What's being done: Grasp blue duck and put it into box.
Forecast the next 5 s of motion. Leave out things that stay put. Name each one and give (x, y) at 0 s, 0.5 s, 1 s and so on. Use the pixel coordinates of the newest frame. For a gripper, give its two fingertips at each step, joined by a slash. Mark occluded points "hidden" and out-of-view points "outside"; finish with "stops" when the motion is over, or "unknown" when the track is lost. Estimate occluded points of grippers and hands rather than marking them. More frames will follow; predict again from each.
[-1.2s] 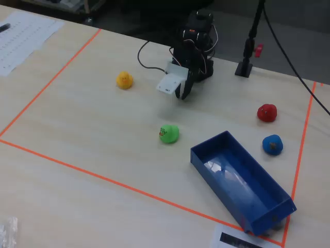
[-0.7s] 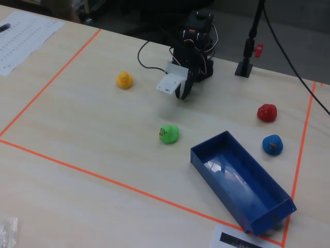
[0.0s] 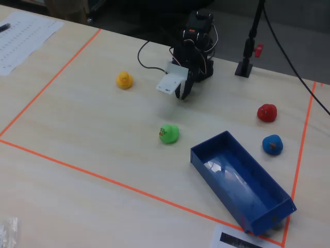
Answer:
blue rubber duck: (273, 145) (273, 145) (273, 145) (273, 145) (273, 145) (273, 145) (273, 145) (273, 145) (273, 145) (273, 144) (264, 147)
gripper: (179, 98)/(180, 99) (179, 98)/(180, 99) (179, 99)/(181, 99) (177, 94)/(179, 95) (204, 82)/(218, 85) (254, 110)/(275, 112) (269, 126)/(291, 128) (270, 135)/(292, 137) (267, 140)/(288, 142) (261, 145)/(281, 147) (261, 143)/(267, 144)

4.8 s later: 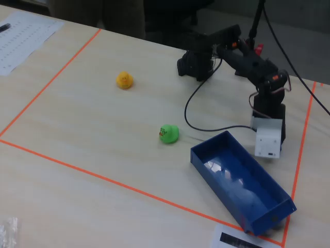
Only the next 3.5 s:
blue rubber duck: (272, 144) (251, 151) (229, 158) (220, 160) stops
gripper: (261, 146)/(273, 148) (250, 131)/(255, 132) (215, 143)/(220, 145) (213, 137)/(222, 140) (186, 97)/(186, 97) (181, 100)/(181, 100) stops

